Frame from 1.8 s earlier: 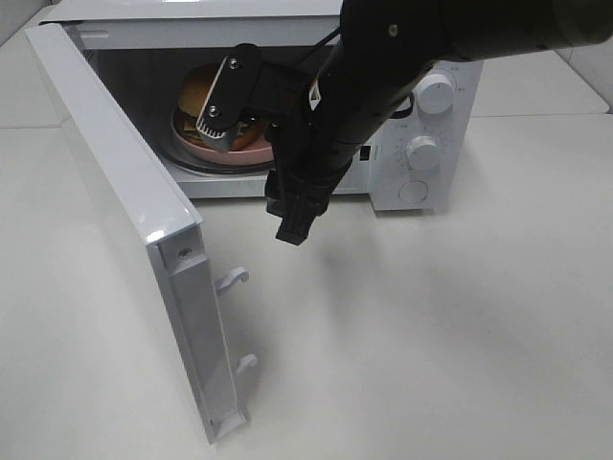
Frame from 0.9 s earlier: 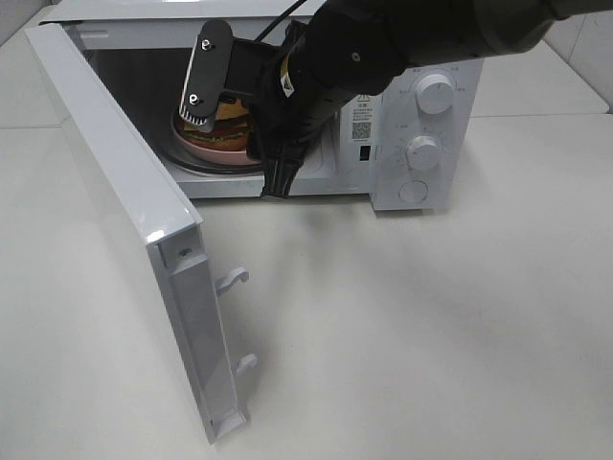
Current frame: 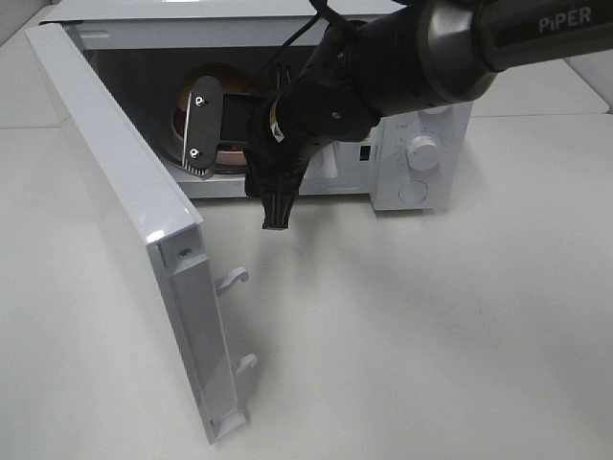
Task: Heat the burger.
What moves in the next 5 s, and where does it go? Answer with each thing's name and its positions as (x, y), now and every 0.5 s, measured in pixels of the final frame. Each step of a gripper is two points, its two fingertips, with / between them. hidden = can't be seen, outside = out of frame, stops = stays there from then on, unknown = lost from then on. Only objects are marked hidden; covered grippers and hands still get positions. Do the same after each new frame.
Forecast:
right gripper: (257, 175)/(263, 108) (263, 170)/(269, 105) (264, 166)/(270, 103) (260, 168)/(268, 108) (258, 164)/(267, 124) (262, 156)/(265, 141) (267, 152)/(269, 141) (268, 153)/(271, 142) (267, 153)/(271, 142) (267, 152)/(270, 142) (271, 151)/(275, 138)

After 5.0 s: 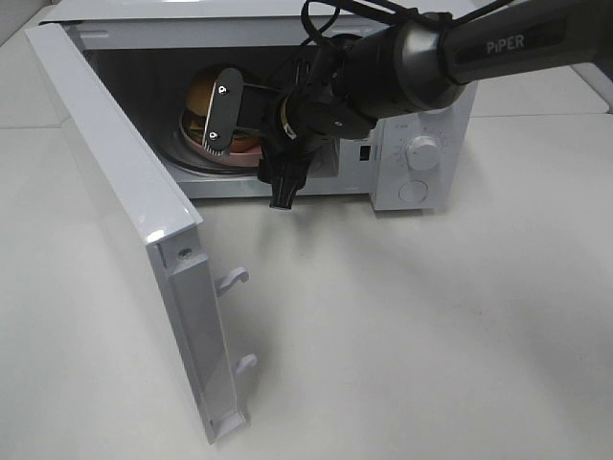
burger: (230, 109) (230, 109) (230, 111) (230, 110) (235, 101) (232, 130) (255, 158) (278, 186) (342, 211) (411, 236) (482, 256)
pink plate: (246, 129) (246, 130) (246, 134) (245, 133) (248, 126) (245, 151) (267, 175) (288, 198) (352, 227) (421, 257) (493, 282)
right gripper: (271, 150)/(275, 137) (269, 163)/(272, 151) (269, 165)/(272, 155) (268, 164)/(270, 154) (273, 156)/(274, 147) (283, 178)/(281, 169) (314, 199)/(311, 190) (346, 220)/(342, 211) (417, 253)/(412, 243) (494, 287)/(489, 276) (570, 314)/(567, 304)

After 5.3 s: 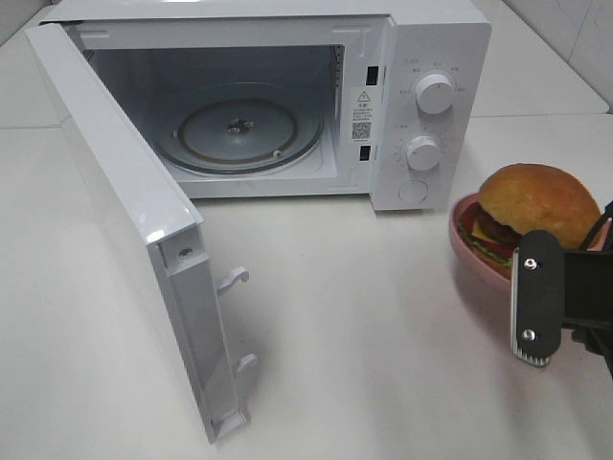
burger: (533, 222) (567, 218) (552, 227) (546, 231) (541, 235) stops
pink plate: (541, 249) (578, 250) (569, 266) (567, 271) (566, 275) stops
right gripper: (609, 282)/(609, 271) outside (592, 309)/(596, 297) (574, 315)/(565, 285) (556, 321)/(534, 273) (566, 291)/(551, 259) outside outside outside outside outside

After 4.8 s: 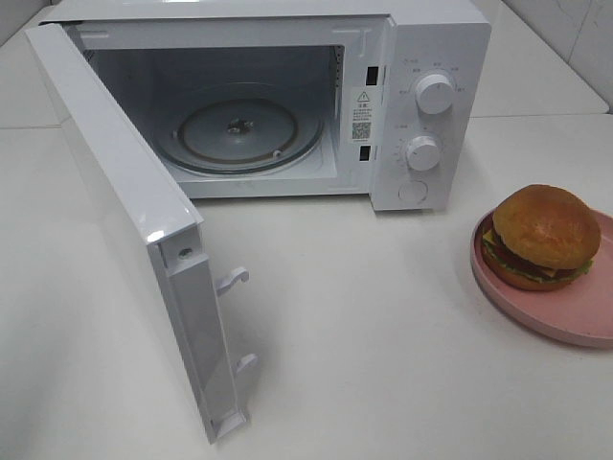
white microwave door: (133, 215) (133, 215) (133, 215) (138, 212) (184, 176) (221, 141) (226, 126) stops
left gripper: outside outside (35, 178)/(27, 167) (91, 208)/(83, 188) (152, 220)/(138, 185) (219, 205)/(199, 166) (303, 168)/(275, 137) (350, 164)/(321, 137) (335, 193)/(310, 180) (259, 183)/(226, 194) (111, 93)/(81, 144)

